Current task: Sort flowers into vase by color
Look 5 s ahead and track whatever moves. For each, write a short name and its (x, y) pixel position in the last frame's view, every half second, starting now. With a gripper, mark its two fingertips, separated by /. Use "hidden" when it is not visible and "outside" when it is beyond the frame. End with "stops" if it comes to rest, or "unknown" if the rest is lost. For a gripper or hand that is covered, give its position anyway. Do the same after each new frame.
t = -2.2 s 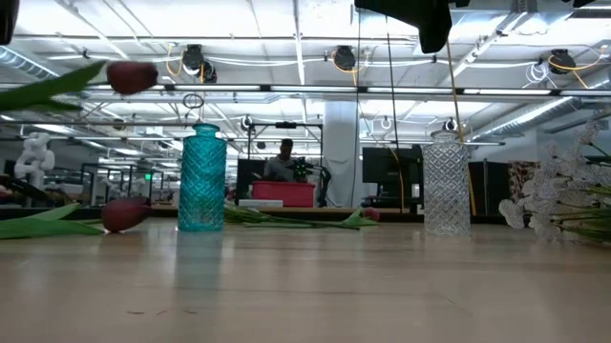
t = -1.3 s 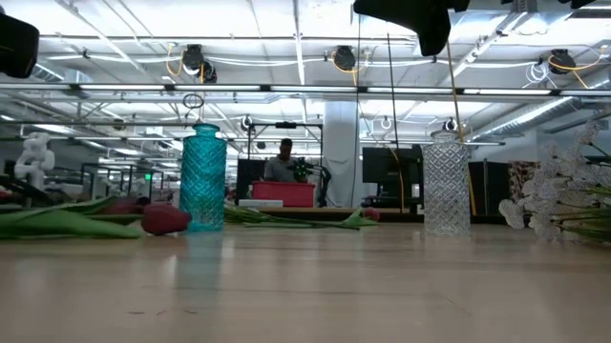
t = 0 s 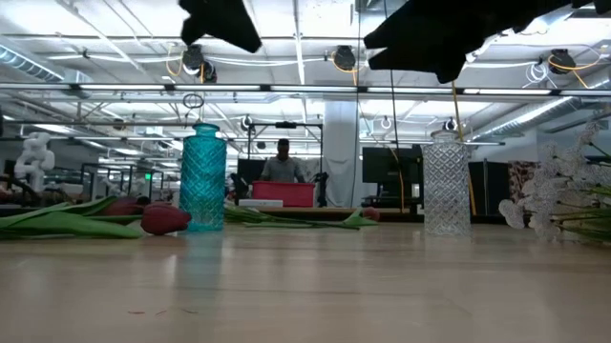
white flower bunch: (263, 216) (263, 216) (263, 216) (263, 216) (263, 216) (263, 216) (263, 216) (263, 213) (263, 195) (268, 129) (297, 51)
robot's left gripper: (256, 52)/(259, 48) (249, 56)/(252, 55) (212, 50)/(215, 50) (194, 74)/(197, 74) (199, 68)/(202, 68) (200, 68)/(204, 67) (200, 68)/(203, 68) (200, 78)/(204, 78) stops
robot's right gripper: (363, 45)/(368, 64) (316, 41)/(324, 50) (276, 113)/(284, 119) (263, 190)/(273, 191) (267, 208)/(276, 208) (267, 221)/(277, 220) (268, 226)/(276, 225) (269, 224)/(270, 224) (266, 194)/(266, 194) (280, 129)/(280, 129) (327, 47)/(327, 47)

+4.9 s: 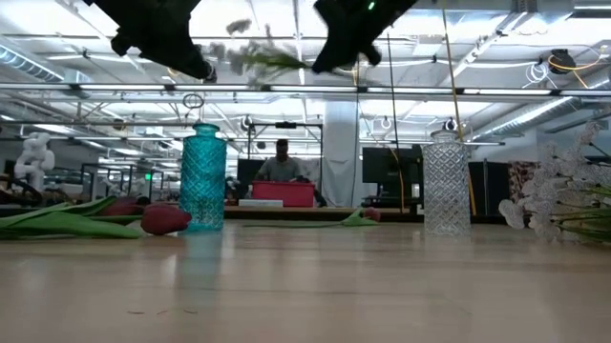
white flower bunch: (284, 61) (346, 11) (383, 12) (420, 13) (441, 20) hidden hidden hidden hidden (472, 5) (457, 8)
robot's left gripper: (203, 76)/(207, 76) (207, 76)/(211, 75) (209, 76)/(212, 75) (214, 73)/(217, 70) (236, 55)/(240, 51) outside outside outside outside outside outside
robot's right gripper: (315, 65)/(315, 65) (378, 16)/(378, 16) outside (505, 6)/(505, 6) (520, 33)/(520, 33) outside outside outside outside outside outside

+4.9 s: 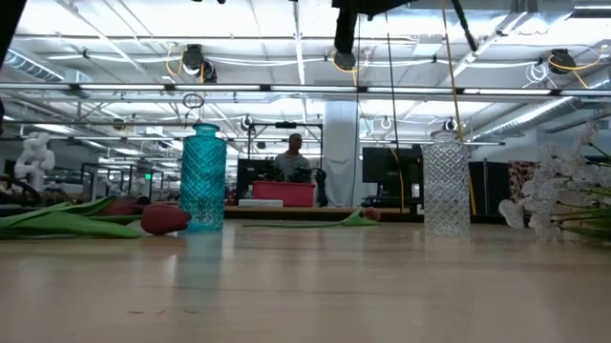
white flower bunch: (457, 8) hidden (392, 6) (397, 8) (397, 9) (446, 25) (507, 44) (543, 74) (543, 121) (549, 167) (533, 193)
robot's left gripper: outside outside outside (414, 1)/outside (409, 19)/(413, 2) (383, 55)/(397, 10) (368, 55)/(382, 16) (368, 55)/(381, 17) (368, 56)/(381, 18) (369, 56)/(383, 18) (366, 60)/(382, 30)
robot's right gripper: outside outside outside outside outside outside (568, 69)/(568, 69) outside outside outside outside

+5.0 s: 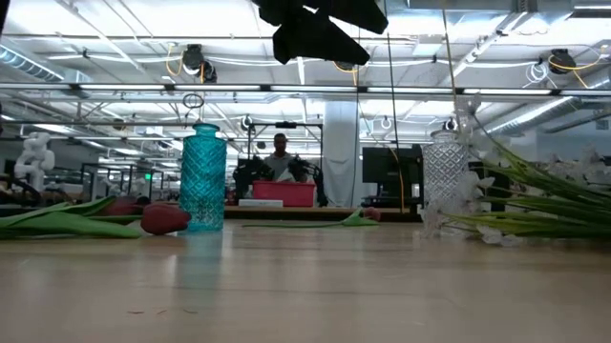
white flower bunch: (533, 193) (533, 193) (529, 196) (514, 204) (504, 208) stops
pinkish-red tulip with long stem: (327, 221) (327, 221) (327, 221) (327, 221) (327, 221) (327, 221) (327, 221) (327, 221) (328, 221) (333, 217) (330, 167)
robot's left gripper: (366, 60)/(382, 30) (366, 60)/(382, 31) (365, 61)/(381, 32) (343, 94)/(363, 87) (341, 112)/(362, 108) (325, 150)/(342, 146) (315, 210)/(331, 214) (312, 221)/(327, 227) (315, 236)/(322, 239) (318, 235)/(318, 235) (320, 173)/(320, 173)

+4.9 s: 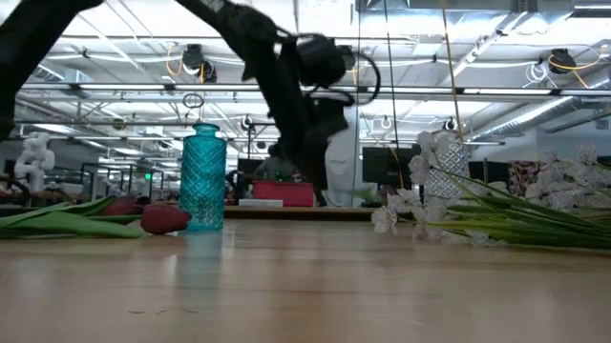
pinkish-red tulip with long stem: (334, 191) (315, 69) hidden hidden hidden hidden hidden hidden hidden (165, 43) (167, 43)
robot's left gripper: (320, 191)/(320, 191) (300, 72)/(300, 72) outside outside outside outside outside outside outside outside outside
robot's right gripper: outside outside outside/(435, 7) outside/(329, 5) outside outside outside outside outside outside outside

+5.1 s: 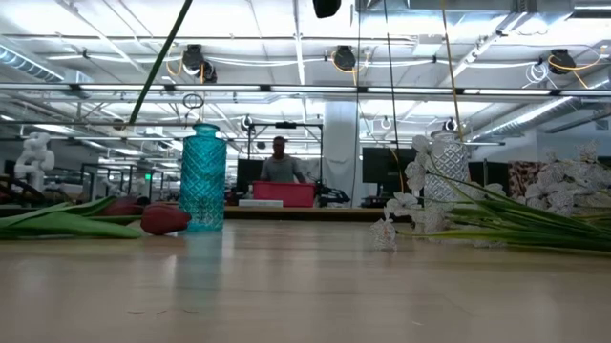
pinkish-red tulip with long stem: (168, 43) (159, 29) (181, 30) (202, 32) (214, 36) (216, 43) (215, 52) (221, 69) (225, 75) (224, 82) (221, 88)
robot's left gripper: outside outside outside outside outside outside outside (233, 29)/(234, 28) (239, 44)/(240, 43) (236, 60)/(237, 59) (234, 69)/(234, 68)
robot's right gripper: outside outside outside/(255, 8) outside/(260, 17) outside/(262, 19) outside/(264, 23) outside/(264, 23) outside/(265, 26) (247, 4)/(267, 30) (250, 12)/(270, 37) (250, 12)/(270, 37)

